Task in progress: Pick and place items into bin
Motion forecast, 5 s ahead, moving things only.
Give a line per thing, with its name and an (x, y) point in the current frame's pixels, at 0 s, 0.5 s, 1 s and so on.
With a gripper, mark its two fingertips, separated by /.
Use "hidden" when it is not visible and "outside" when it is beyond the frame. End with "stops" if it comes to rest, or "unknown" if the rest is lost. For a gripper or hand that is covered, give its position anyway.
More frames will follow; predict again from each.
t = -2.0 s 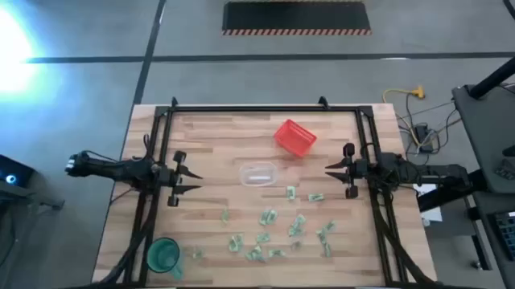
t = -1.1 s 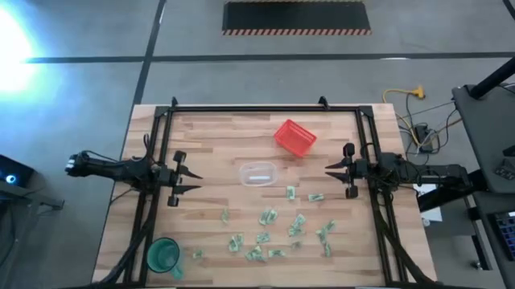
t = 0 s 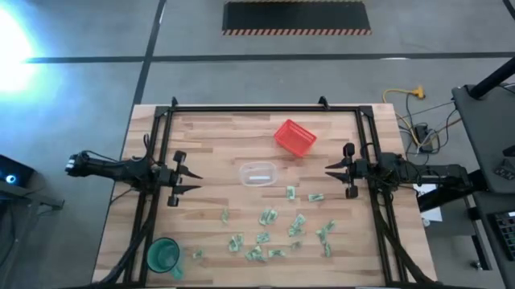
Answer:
robot's left gripper: (204, 180)/(202, 187) (204, 180)/(202, 187) (204, 180)/(202, 187) (201, 180)/(199, 186) (193, 173)/(191, 180) (193, 177)/(190, 184) (209, 185)/(207, 191) (228, 189)/(228, 196) (230, 200)/(230, 206) (229, 211)/(229, 217) (227, 208)/(227, 214)

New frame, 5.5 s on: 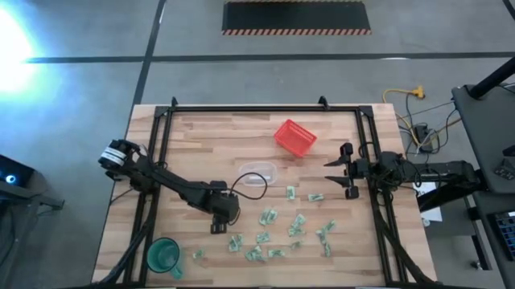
robot's left gripper: (227, 207)/(227, 217) (226, 211)/(226, 215) (229, 210)/(229, 210) (252, 180)/(252, 180) (253, 166)/(253, 166) (250, 170)/(250, 178) (224, 212)/(224, 218) (205, 240)/(206, 247) (200, 251)/(201, 258) (195, 250)/(197, 256) (204, 240)/(205, 247)

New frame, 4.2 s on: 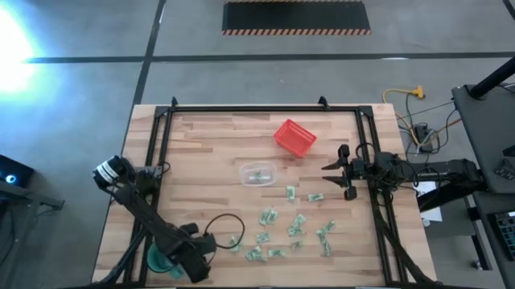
robot's left gripper: (201, 255)/(203, 261) (195, 250)/(197, 256) (213, 229)/(213, 236) (218, 224)/(218, 225) (225, 218)/(225, 218) (251, 182)/(251, 182) (254, 165)/(254, 165) (255, 163)/(255, 169) (251, 169)/(251, 177) (249, 177)/(249, 185) (245, 180)/(245, 188)
robot's right gripper: (322, 176)/(321, 169) (321, 177)/(320, 170) (321, 177)/(320, 170) (321, 177)/(320, 170) (321, 177)/(320, 171) (321, 177)/(320, 171) (320, 177)/(320, 171) (321, 178)/(320, 172) (319, 191)/(317, 185) (317, 196)/(317, 191) (315, 198)/(315, 192)

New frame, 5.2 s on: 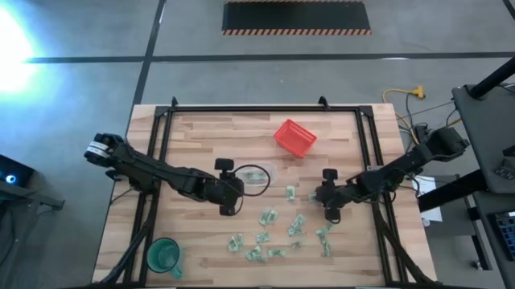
green paper packet: (315, 197) (316, 198) (314, 198) (298, 188) (277, 175) (262, 173) (262, 178) stops
robot's left gripper: (241, 180)/(241, 188) (240, 181)/(241, 189) (241, 187)/(241, 194) (240, 184)/(241, 192) (230, 178)/(232, 186) (229, 180)/(230, 188) (229, 181)/(231, 188) (234, 211)/(234, 219) (233, 240)/(231, 249) stops
robot's right gripper: (316, 198)/(315, 192) (316, 202)/(316, 194) (315, 200)/(315, 200) (295, 189)/(295, 189) (276, 171)/(276, 171) (263, 171)/(263, 171) (263, 173)/(263, 167) (279, 183)/(278, 174) (293, 190)/(291, 181) stops

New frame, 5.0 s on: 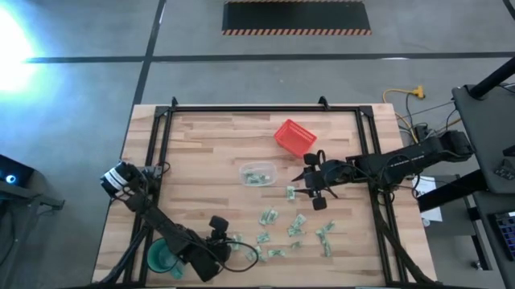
green paper packet: (233, 244) (233, 244) hidden hidden hidden hidden hidden hidden (255, 174) stops
robot's left gripper: (231, 241)/(229, 249) (236, 242)/(233, 250) (238, 235)/(237, 243) (238, 235)/(237, 241) (236, 236)/(236, 237) (248, 202)/(248, 202) (253, 169)/(253, 169) (254, 169)/(255, 174) (250, 169)/(251, 175) (242, 173)/(243, 179) (237, 176)/(238, 183)
robot's right gripper: (294, 190)/(292, 182) (294, 190)/(292, 182) (294, 189)/(293, 183) (294, 189)/(293, 183) (294, 189)/(293, 183) (294, 189)/(293, 183) (295, 192)/(294, 187) (297, 194)/(296, 189) (301, 198)/(299, 193) (297, 200)/(295, 193) (291, 201)/(289, 193)

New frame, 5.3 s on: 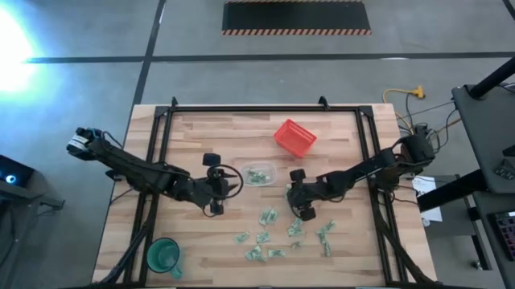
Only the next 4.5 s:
green paper packet: (290, 191) (291, 190) (294, 189) (280, 176) (271, 171) (266, 171) stops
robot's left gripper: (237, 176)/(238, 182) (237, 176)/(238, 183) (237, 176)/(238, 183) (238, 176)/(238, 183) (237, 176)/(238, 183) (237, 176)/(238, 183) (237, 176)/(238, 183) (238, 192)/(237, 199) (240, 211)/(240, 218) (239, 231)/(239, 237)
robot's right gripper: (290, 200)/(288, 192) (291, 194)/(290, 192) (292, 192)/(292, 192) (278, 178)/(278, 178) (270, 173)/(270, 173) (264, 173)/(264, 173) (265, 175)/(265, 172) (280, 184)/(278, 176) (298, 202)/(296, 195) (298, 202)/(296, 196)

